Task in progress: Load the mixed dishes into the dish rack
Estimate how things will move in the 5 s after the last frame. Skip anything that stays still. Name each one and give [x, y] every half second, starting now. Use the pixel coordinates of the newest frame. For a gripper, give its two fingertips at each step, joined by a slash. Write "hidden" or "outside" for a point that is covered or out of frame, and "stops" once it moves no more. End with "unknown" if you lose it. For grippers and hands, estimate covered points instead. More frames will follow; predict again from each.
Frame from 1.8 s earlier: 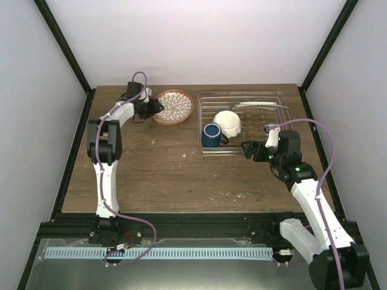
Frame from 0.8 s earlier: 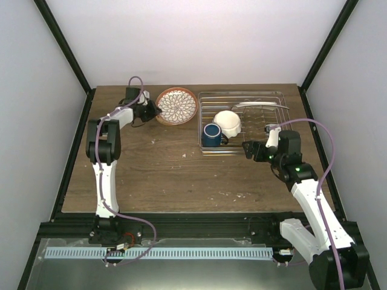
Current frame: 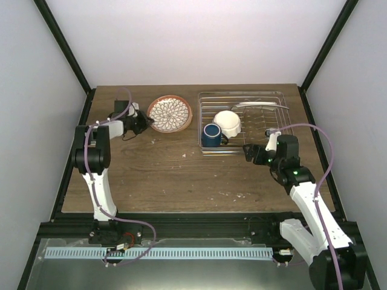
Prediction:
floral plate with orange rim: [169, 114] [167, 113] [170, 121] [179, 140] [181, 151] [187, 159] [188, 160] [188, 160] [190, 162] [202, 164] [222, 159]
robot's left gripper: [152, 120]/[152, 120] [149, 120]/[149, 120] [154, 126]/[154, 126] [159, 144]/[159, 144] [161, 154]/[161, 154] [167, 161]/[167, 161] [168, 160]/[168, 160] [168, 161]/[170, 160] [167, 162]/[175, 160] [162, 164]/[173, 161] [161, 164]/[173, 162]
robot's right gripper: [243, 146]/[260, 148] [239, 149]/[256, 149] [233, 147]/[247, 146] [214, 152]/[227, 150] [207, 150]/[221, 147] [199, 155]/[210, 152] [197, 154]/[202, 153] [199, 154]/[200, 154] [200, 155]/[201, 154] [208, 156]/[210, 156] [230, 145]/[232, 143]

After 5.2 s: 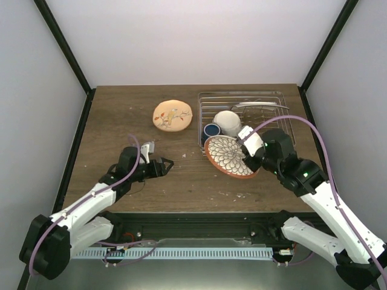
floral plate with orange rim: [232, 157] [250, 141] [262, 129] [267, 126] [264, 129] [264, 130] [264, 130] [262, 130] [259, 130] [262, 131] [263, 132]
robot's right gripper: [241, 145]/[243, 143] [256, 135]/[258, 133] [262, 126]/[263, 124] [265, 119]/[266, 117] [262, 125]/[263, 123] [262, 126]/[262, 124] [265, 125]/[266, 123] [260, 126]/[260, 124] [257, 125]/[258, 123] [260, 125]/[260, 123] [260, 127]/[260, 125]

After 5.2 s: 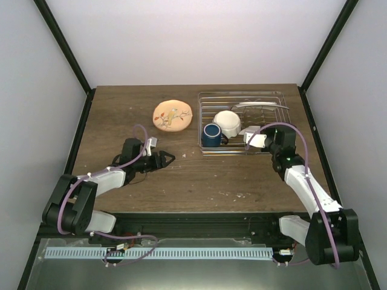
peach plate with bird painting: [172, 115] [172, 115] [172, 115] [172, 115] [172, 115] [172, 115] [172, 115] [172, 119] [170, 125] [169, 132] [162, 114]
robot's left gripper: [166, 160]/[174, 157] [166, 162]/[175, 158] [166, 162]/[175, 158] [166, 159]/[175, 156] [155, 132]/[164, 127] [146, 127]/[156, 120] [148, 120]/[158, 113] [158, 119]/[163, 116] [166, 123]/[166, 123] [154, 139]/[154, 139] [145, 123]/[145, 123]
robot's right gripper: [262, 128]/[262, 126] [262, 130]/[264, 120] [261, 140]/[266, 124] [243, 154]/[248, 134] [214, 142]/[230, 125] [204, 135]/[226, 126] [202, 137]/[223, 129] [199, 129]/[219, 121] [207, 139]/[222, 133] [202, 138]/[217, 133] [192, 135]/[212, 130]

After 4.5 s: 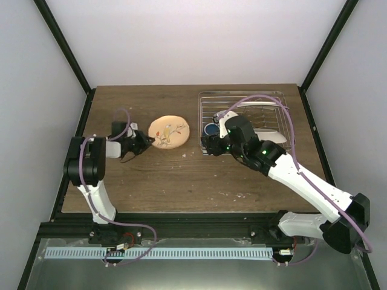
peach plate with bird painting: [169, 132] [161, 112] [161, 115] [169, 127] [172, 130] [172, 131] [180, 136] [208, 128] [232, 123] [253, 115] [263, 118]
robot's left gripper: [154, 139]/[154, 139] [145, 122]/[145, 122] [144, 124]/[144, 124] [153, 136]/[154, 136] [153, 138]/[153, 138] [152, 137]/[153, 136] [145, 138]/[156, 132] [141, 138]/[154, 131] [143, 136]/[156, 129] stops
robot's right gripper: [202, 138]/[217, 133] [192, 135]/[211, 129] [186, 123]/[205, 120] [181, 126]/[199, 122] [182, 128]/[189, 125] [184, 125]/[186, 125] [191, 130]/[193, 129] [217, 113]/[218, 111] [232, 121]/[233, 119] [253, 112]/[253, 110] [263, 115]/[264, 113]

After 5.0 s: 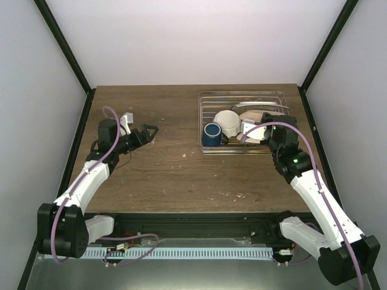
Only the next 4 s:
robot's left gripper: [145, 135]/[157, 128] [145, 135]/[157, 128] [145, 135]/[157, 127] [141, 137]/[154, 129] [141, 137]/[153, 129] [140, 137]/[152, 129] [140, 136]/[152, 128] [141, 137]/[152, 128] [138, 122]/[151, 114]
robot's right gripper: [265, 116]/[265, 114] [267, 119]/[267, 117] [263, 113]/[264, 111] [263, 110]/[263, 108] [262, 115]/[262, 113] [261, 117]/[261, 115] [261, 116]/[262, 109] [261, 119]/[265, 104] [243, 127]/[256, 105]

